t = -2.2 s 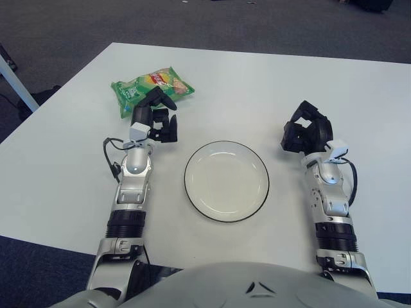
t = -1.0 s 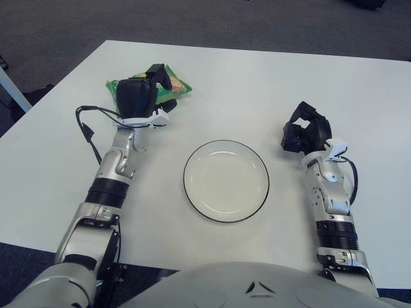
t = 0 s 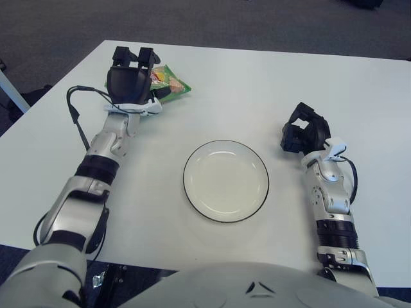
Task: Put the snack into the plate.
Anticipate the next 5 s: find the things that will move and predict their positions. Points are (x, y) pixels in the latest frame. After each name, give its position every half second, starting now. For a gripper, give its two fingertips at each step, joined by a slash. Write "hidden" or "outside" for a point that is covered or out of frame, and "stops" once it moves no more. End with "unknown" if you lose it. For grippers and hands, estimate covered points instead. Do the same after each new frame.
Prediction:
green chip bag: (145, 88) (145, 88) (145, 88) (145, 88) (146, 88) (147, 89) (143, 90) (140, 89) (138, 89) (146, 89) (156, 91)
left gripper: (170, 89)/(159, 62) (164, 90)/(155, 57) (159, 95)/(151, 64) (160, 100)/(152, 73) (162, 103)/(152, 78) (161, 109)/(152, 82) (156, 112)/(149, 84) (152, 110)/(148, 84) (148, 109)/(147, 85) (152, 108)/(155, 82) (156, 106)/(160, 82)

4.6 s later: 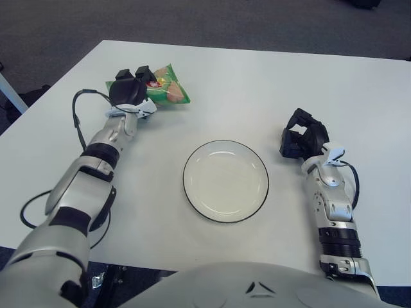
green chip bag: (148, 89) (157, 92) (169, 97) (181, 103) (194, 109) (209, 121) (219, 131) (220, 132) (217, 133) (212, 142) (207, 164)
left gripper: (153, 108)/(157, 81) (156, 105)/(161, 82) (166, 109)/(174, 86) (176, 115)/(187, 90) (187, 123)/(199, 96) (196, 135)/(211, 107) (197, 144)/(216, 117) (196, 143)/(219, 118) (194, 145)/(220, 119) (190, 149)/(222, 120) (185, 154)/(225, 122)
right gripper: (285, 129)/(288, 126) (285, 129)/(288, 127) (285, 129)/(287, 127) (285, 129)/(287, 127) (285, 129)/(287, 127) (284, 128)/(286, 126) (283, 127)/(286, 125) (282, 125)/(285, 123) (283, 123)/(285, 121) (284, 121)/(286, 119) (284, 120)/(287, 118)

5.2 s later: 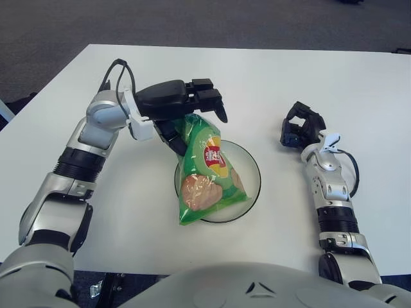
green chip bag: (205, 168) (205, 171) (205, 172) (203, 173) (200, 173) (198, 174) stops
left gripper: (185, 155)/(227, 123) (184, 158)/(231, 126) (182, 160)/(236, 127) (181, 155)/(234, 118) (179, 145)/(227, 102) (178, 135)/(221, 87) (169, 127)/(211, 79) (154, 120)/(199, 77) (140, 113)/(186, 75) (144, 116)/(191, 78) (147, 117)/(194, 80)

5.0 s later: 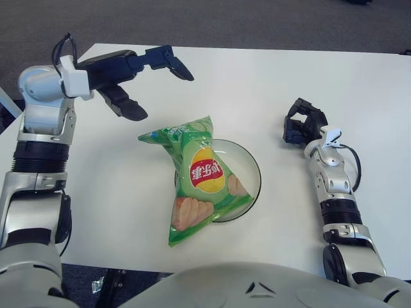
left gripper: (147, 117)/(194, 80) (155, 93)/(179, 68) (155, 90)/(164, 78) (158, 99)/(161, 89) (159, 98)/(163, 90) (154, 98)/(160, 94) (154, 100)/(160, 97) (155, 103)/(160, 99) stops

